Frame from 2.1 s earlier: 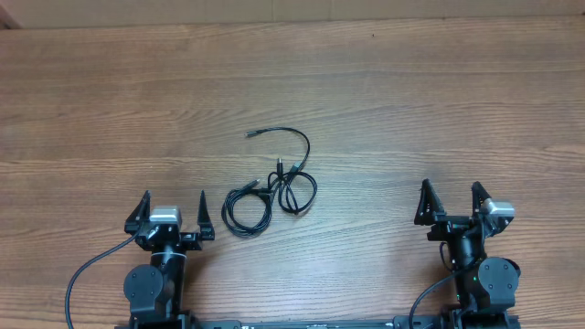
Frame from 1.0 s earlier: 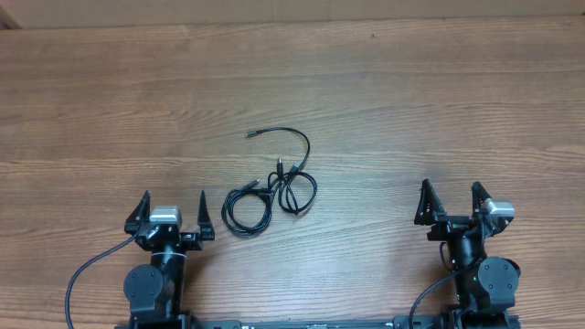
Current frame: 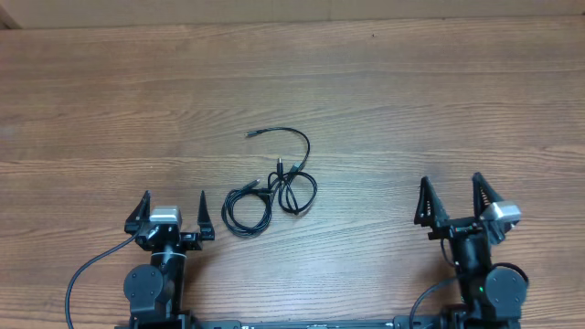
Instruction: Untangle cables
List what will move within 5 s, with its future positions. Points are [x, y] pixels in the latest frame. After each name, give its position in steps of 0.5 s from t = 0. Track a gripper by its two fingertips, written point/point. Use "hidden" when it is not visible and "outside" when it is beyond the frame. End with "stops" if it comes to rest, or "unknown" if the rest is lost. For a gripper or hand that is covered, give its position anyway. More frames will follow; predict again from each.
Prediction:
robot's left gripper: [151, 193]/[202, 193] [151, 193]/[202, 193] [151, 193]/[202, 193] [142, 183]/[197, 184] outside/[109, 178] [112, 12]/[174, 20] [152, 48]/[200, 49] [172, 86]/[221, 97] [184, 129]/[238, 157] [166, 183]/[221, 201] [170, 185]/[225, 194]
robot's right gripper: [427, 179]/[475, 173] [527, 157]/outside outside/[517, 5] [414, 43]/[462, 53] [411, 56]/[460, 63] [408, 59]/[461, 60] [412, 49]/[466, 49] [363, 109]/[409, 108] [337, 164]/[382, 157] [295, 211]/[333, 192] [279, 225]/[309, 200]

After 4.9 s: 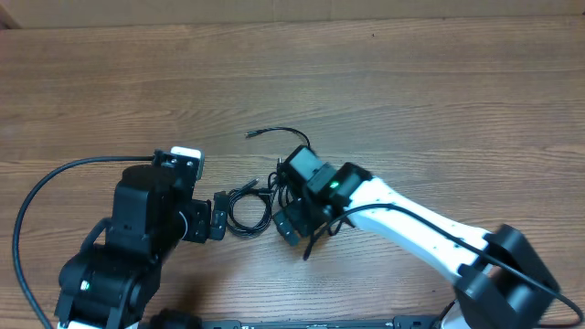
black cable with silver-tipped plug: [292, 174] [291, 172] [319, 146] [347, 120] [389, 94] [420, 84] [420, 87] stops
thin black USB cable: [250, 207] [250, 207] [281, 193] [311, 178] stops
black USB cable: [250, 207] [250, 207] [281, 192] [311, 176] stops
robot's left gripper: [168, 184]/[223, 194] [175, 184]/[228, 193] [189, 163]/[240, 170] [229, 174]/[272, 180] [251, 182]/[288, 189] [265, 177]/[302, 189] [243, 187]/[280, 198] [261, 200]/[269, 200] [257, 180]/[296, 182] [259, 177]/[298, 179] [276, 179]/[277, 179]
robot's right gripper: [281, 230]/[314, 204] [301, 199]/[301, 199] [329, 132]/[329, 132] [365, 54]/[365, 54] outside outside outside outside outside outside outside

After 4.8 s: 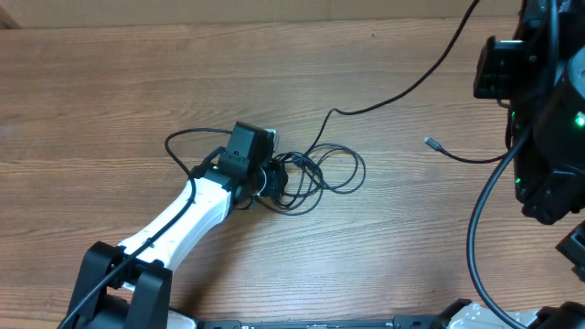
black cable with silver-tipped plug: [420, 89] [422, 92] [434, 99] [471, 141] [496, 95] [521, 61] [542, 65] [542, 62] [543, 73] stops
thin black USB cable: [312, 179] [315, 180] [306, 153] [214, 117] [218, 121] [230, 125] [225, 117] [230, 112] [229, 110] [230, 109] [260, 127]
black USB cable: [313, 177] [316, 178] [305, 153] [211, 117] [210, 120] [221, 123] [218, 115] [222, 111] [221, 109] [222, 107] [253, 123]
robot's left gripper: [271, 178]/[286, 178] [277, 182]/[277, 182] [274, 133]/[274, 133] [182, 70]/[182, 70] [168, 81]/[168, 81] [191, 76]/[191, 76] [194, 67]/[194, 67] [196, 62]/[196, 62] [196, 61]/[196, 61] [196, 56]/[197, 56] [237, 71]/[237, 71]
robot's right gripper: outside outside [525, 17]/[525, 17] [553, 12]/[554, 12] outside outside outside outside outside outside outside/[556, 6]

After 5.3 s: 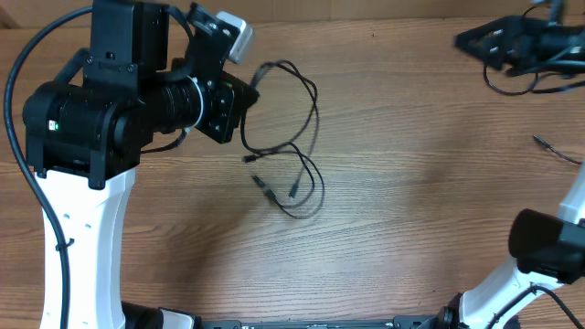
thin black USB cable: [288, 144] [293, 151] [291, 142] [289, 146] [288, 145] [290, 147] [310, 147] [335, 153] stops
black USB cable: [282, 140] [286, 146] [285, 138] [283, 142] [283, 141] [285, 145] [309, 146] [330, 152] stops
robot's left gripper: [258, 96]/[258, 97] [267, 106]/[267, 106] [269, 94]/[269, 95] [270, 95]/[271, 95] [271, 95]/[271, 95] [269, 94]/[269, 94] [222, 89]/[222, 89] [188, 82]/[188, 82] [200, 85]/[200, 85] [202, 88]/[202, 88] [203, 89]/[203, 89]
robot's right gripper: [448, 46]/[470, 43] [322, 111]/[337, 82] [312, 117]/[325, 93] [312, 96]/[312, 96] [312, 95]/[312, 95] [312, 95]/[312, 95] [337, 74]/[337, 74] [427, 36]/[427, 36] [406, 52]/[459, 52] [361, 127]/[399, 120] [330, 124]/[363, 104]

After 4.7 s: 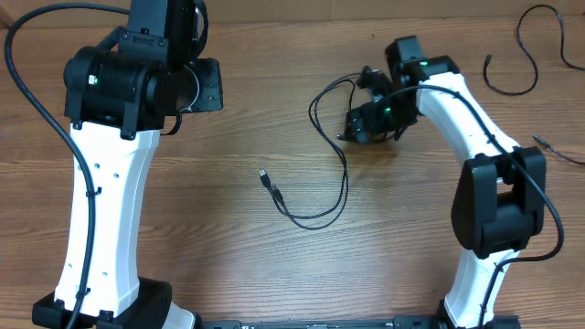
thin black USB cable: [335, 153] [335, 153] [336, 152] [369, 103] [419, 86] [412, 105] [405, 125] [400, 137] [399, 139] [400, 137] [402, 133]
black USB cable: [330, 152] [330, 152] [331, 147] [394, 88] [452, 66] [438, 88] [424, 110] [415, 124] [414, 127] stops
robot's left gripper: [202, 88]/[202, 88] [203, 92]/[203, 92] [203, 92]/[204, 92] [205, 92]/[205, 92] [211, 90]/[211, 90] [212, 91]/[212, 91] [219, 92]/[219, 92] [314, 124]/[321, 124] [336, 122]/[350, 117] [340, 139]/[358, 131] [356, 137]/[357, 137]
robot's right gripper: [345, 135]/[378, 122] [338, 121]/[370, 104] [361, 91]/[361, 91] outside outside [342, 11]/[342, 11] outside [456, 11]/[456, 11] [456, 14]/[456, 14] stops

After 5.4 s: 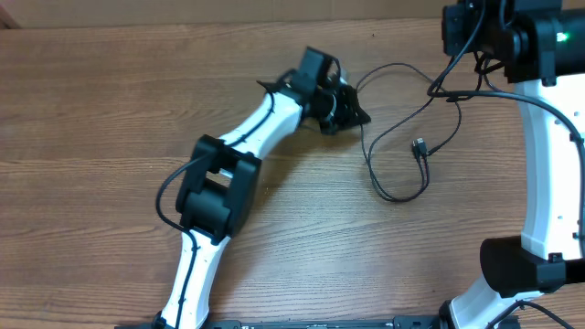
thin black USB cable: [404, 130] [315, 118] [225, 106] [166, 91] [198, 78] [193, 80] [199, 81] [204, 76] [209, 72] stops
black USB cable: [416, 130] [437, 121] [458, 112] [486, 109] [529, 133] [550, 166] [556, 186] [558, 194] [559, 201] stops
robot's left gripper: [366, 113]/[366, 113] [215, 40]/[215, 40] [153, 25]/[153, 25] [156, 35]/[156, 35] [167, 31]/[167, 31] [170, 32]/[170, 32] [182, 26]/[182, 26] [182, 25]/[182, 25] [181, 25]/[181, 25] [183, 22]/[184, 22] [235, 24]/[235, 24]
robot's right gripper: [462, 19]/[462, 19] [521, 20]/[522, 20] [548, 22]/[548, 22] outside outside outside outside outside outside outside [425, 42]/[455, 43]

